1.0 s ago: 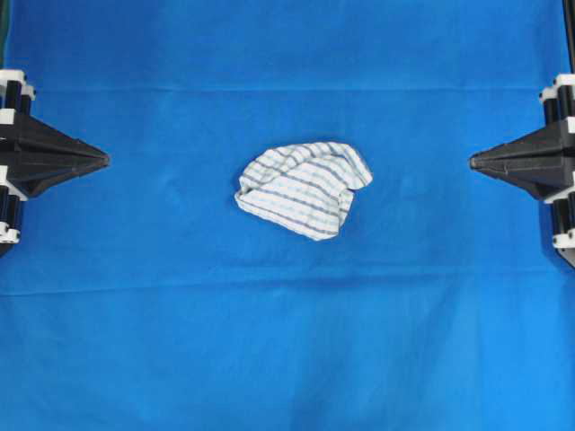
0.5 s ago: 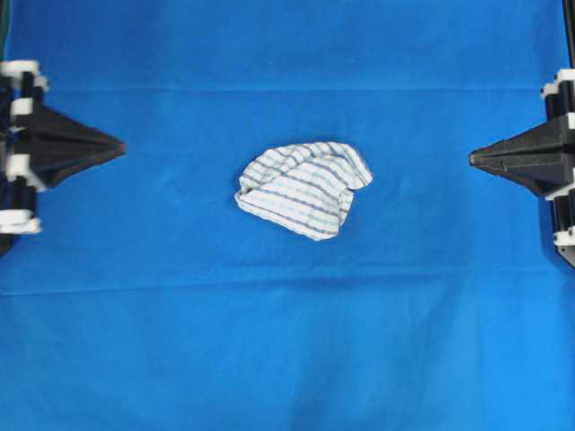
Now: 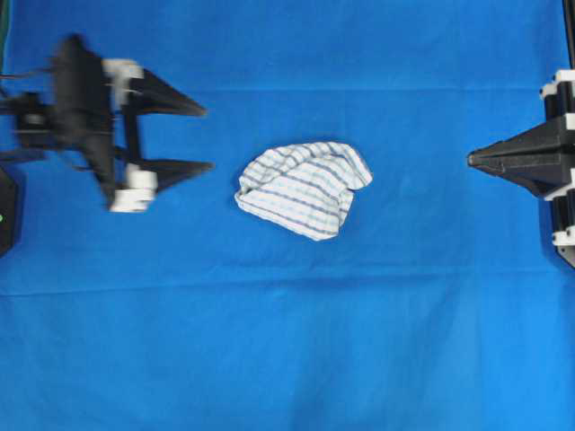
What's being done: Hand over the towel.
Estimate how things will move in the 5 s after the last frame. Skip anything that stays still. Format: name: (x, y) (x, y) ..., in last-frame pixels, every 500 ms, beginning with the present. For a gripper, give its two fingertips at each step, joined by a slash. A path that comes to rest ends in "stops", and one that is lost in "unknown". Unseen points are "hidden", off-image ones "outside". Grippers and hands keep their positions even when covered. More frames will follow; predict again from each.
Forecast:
white towel with blue stripes: (304, 188) (305, 189) (301, 181) (284, 152) (267, 136) (268, 154) (267, 156) (226, 160) (228, 159) (277, 152) (339, 143)
robot's left gripper: (208, 103)/(215, 167) (268, 143)/(279, 197) (266, 160)/(270, 181) (272, 128)/(273, 136) (243, 135)/(243, 145) (243, 135)/(243, 144) (243, 134)/(243, 144) (244, 135)/(244, 144) (244, 143)/(244, 153) (244, 130)/(244, 157) (172, 87)/(169, 178)
robot's right gripper: (464, 184)/(462, 162) (460, 187)/(458, 165) (457, 188)/(455, 167) (456, 188)/(454, 167) (456, 188)/(454, 167) (445, 191)/(443, 170) (334, 216)/(333, 137) (226, 213)/(229, 135) (217, 185)/(220, 149) (228, 182)/(230, 153) (328, 176)/(328, 146)

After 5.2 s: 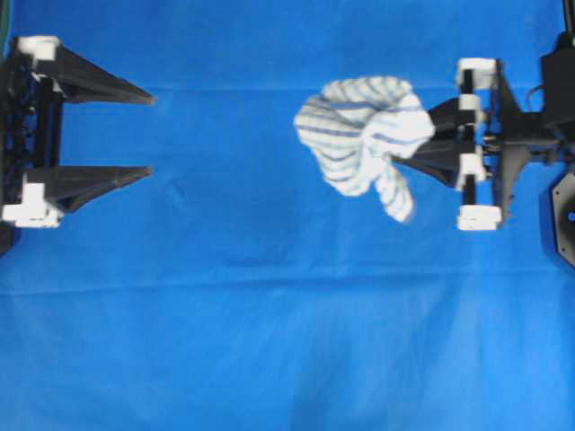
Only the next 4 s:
white towel with blue stripes: (365, 139) (355, 142) (310, 162) (309, 174) (306, 179) stops
robot's left gripper: (141, 83)/(138, 175) (138, 84)/(135, 176) (142, 86)/(139, 177) (142, 86)/(139, 177) (142, 87)/(139, 177) (144, 88)/(141, 179) (145, 90)/(142, 180) (111, 95)/(106, 183) (58, 127)/(52, 205)
robot's right gripper: (371, 174)/(371, 144) (358, 166)/(360, 136) (304, 186)/(307, 163) (300, 197)/(303, 176) (301, 211)/(309, 161) (316, 175)/(325, 107) (383, 165)/(389, 88) (437, 166)/(441, 87) (491, 200)/(493, 132)

